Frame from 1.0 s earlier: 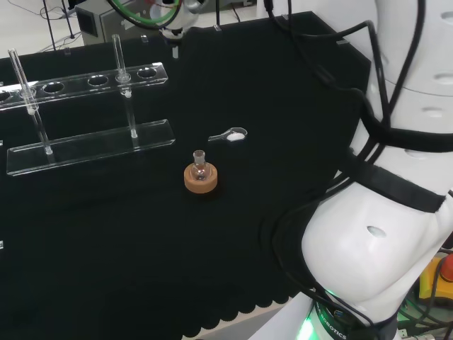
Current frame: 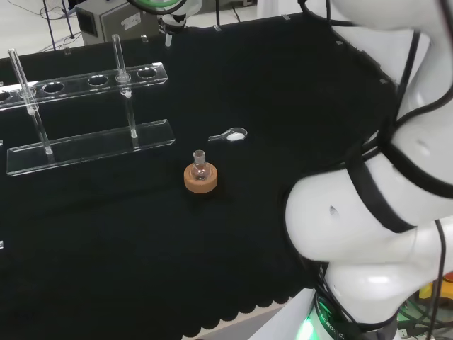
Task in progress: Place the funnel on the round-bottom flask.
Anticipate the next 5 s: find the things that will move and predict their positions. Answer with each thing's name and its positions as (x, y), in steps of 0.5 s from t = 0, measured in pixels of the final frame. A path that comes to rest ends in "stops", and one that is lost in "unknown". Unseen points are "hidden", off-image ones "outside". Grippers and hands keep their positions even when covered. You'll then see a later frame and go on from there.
small translucent funnel: (170, 30) hidden hidden hidden (199, 128) (198, 133) (196, 136) (196, 136) (196, 137) (198, 139) (198, 141)
robot's hand: (174, 8) (191, 31) (206, 83) (202, 97) (199, 116) (199, 119) (196, 122) (195, 122) (196, 123) (198, 126) (198, 129)

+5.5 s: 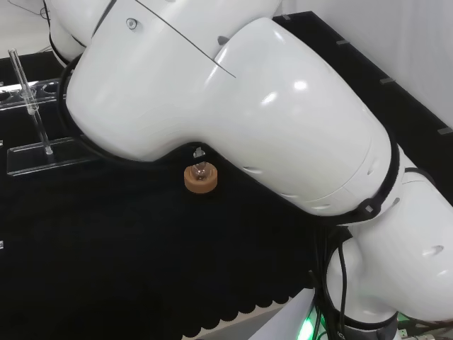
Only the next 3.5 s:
robot's hand: (197, 130) (198, 130) (199, 129) (198, 131) (206, 128) (204, 126) (206, 118) (219, 98)

